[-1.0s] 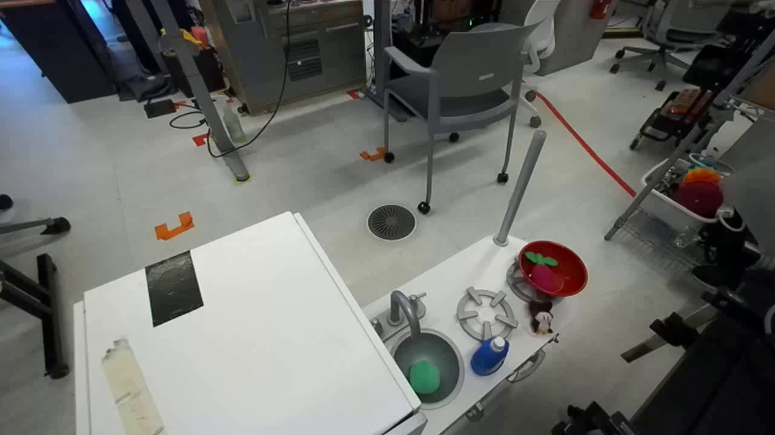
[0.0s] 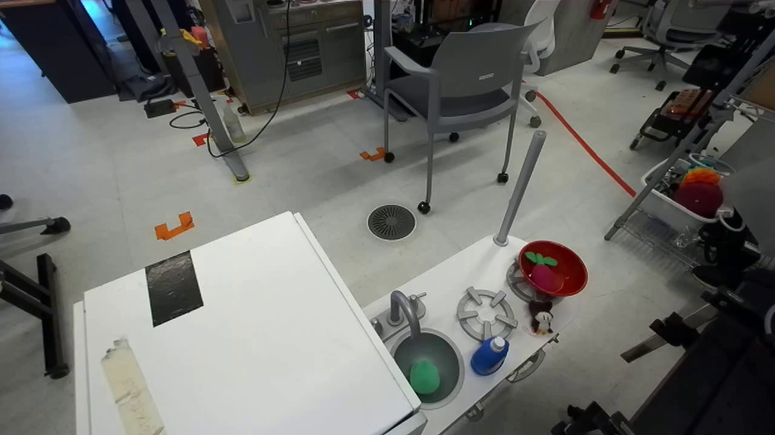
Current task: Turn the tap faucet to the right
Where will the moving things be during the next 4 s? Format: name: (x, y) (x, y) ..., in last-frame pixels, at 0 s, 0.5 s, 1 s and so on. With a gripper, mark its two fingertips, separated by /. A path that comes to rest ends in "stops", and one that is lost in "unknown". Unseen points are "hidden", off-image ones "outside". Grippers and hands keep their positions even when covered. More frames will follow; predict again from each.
gripper: outside outside (615, 229)/(569, 269) (551, 289)/(514, 324) (510, 303)/(474, 335) (464, 311)/(428, 338) (437, 313)/(403, 339) (440, 316)/(407, 340) (458, 301)/(426, 323)

